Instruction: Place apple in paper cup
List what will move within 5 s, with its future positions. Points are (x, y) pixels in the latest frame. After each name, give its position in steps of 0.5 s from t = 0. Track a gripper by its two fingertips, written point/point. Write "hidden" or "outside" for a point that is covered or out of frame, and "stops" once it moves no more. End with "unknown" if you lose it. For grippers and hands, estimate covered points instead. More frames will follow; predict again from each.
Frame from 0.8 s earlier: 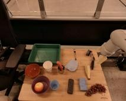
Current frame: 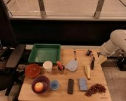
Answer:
robot's right gripper: (97, 63)/(96, 52) (97, 63)/(96, 52) (97, 63)/(96, 52) (95, 63)/(93, 52) (86, 62)/(82, 51) (73, 67)/(68, 55) (68, 71)/(62, 58) (66, 71)/(60, 59) (55, 75)/(46, 64) (48, 82)/(39, 72) (47, 85)/(38, 74)

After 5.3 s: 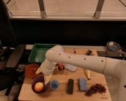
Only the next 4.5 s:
red-yellow apple: (39, 87) (39, 87) (39, 87) (39, 87) (39, 87) (39, 87) (41, 80) (45, 67) (47, 59) (48, 61)
robot's right gripper: (46, 84)/(37, 74) (45, 86)/(36, 76) (44, 89)/(37, 79) (43, 92)/(36, 82) (42, 93)/(35, 84) (39, 90)/(37, 87) (40, 82)/(39, 82) (45, 66)/(44, 66) (47, 62)/(45, 58) (50, 67)/(44, 56)

